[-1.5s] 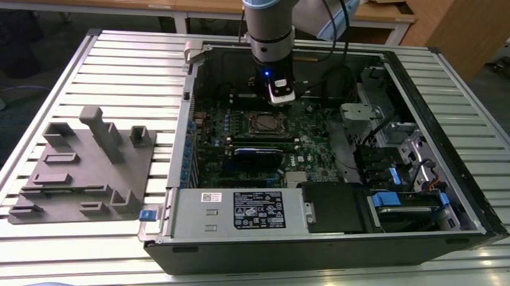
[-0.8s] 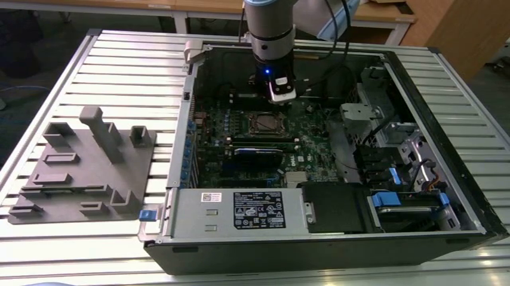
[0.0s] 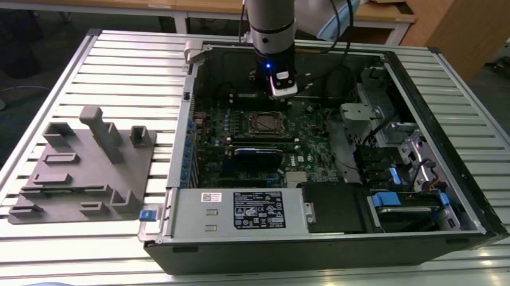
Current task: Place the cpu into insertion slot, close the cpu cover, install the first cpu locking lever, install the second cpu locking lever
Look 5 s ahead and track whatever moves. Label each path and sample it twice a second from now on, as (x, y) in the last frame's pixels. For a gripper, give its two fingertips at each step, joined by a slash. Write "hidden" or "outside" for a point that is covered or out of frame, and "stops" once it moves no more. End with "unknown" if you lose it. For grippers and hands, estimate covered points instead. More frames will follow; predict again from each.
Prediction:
gripper: (279, 110)/(279, 110) (279, 109)/(279, 109) (279, 109)/(279, 109) (278, 113)/(278, 113) (277, 116)/(277, 116) (277, 116)/(276, 116) (276, 116)/(276, 116) (275, 116)/(275, 116) (270, 116)/(270, 116) stops

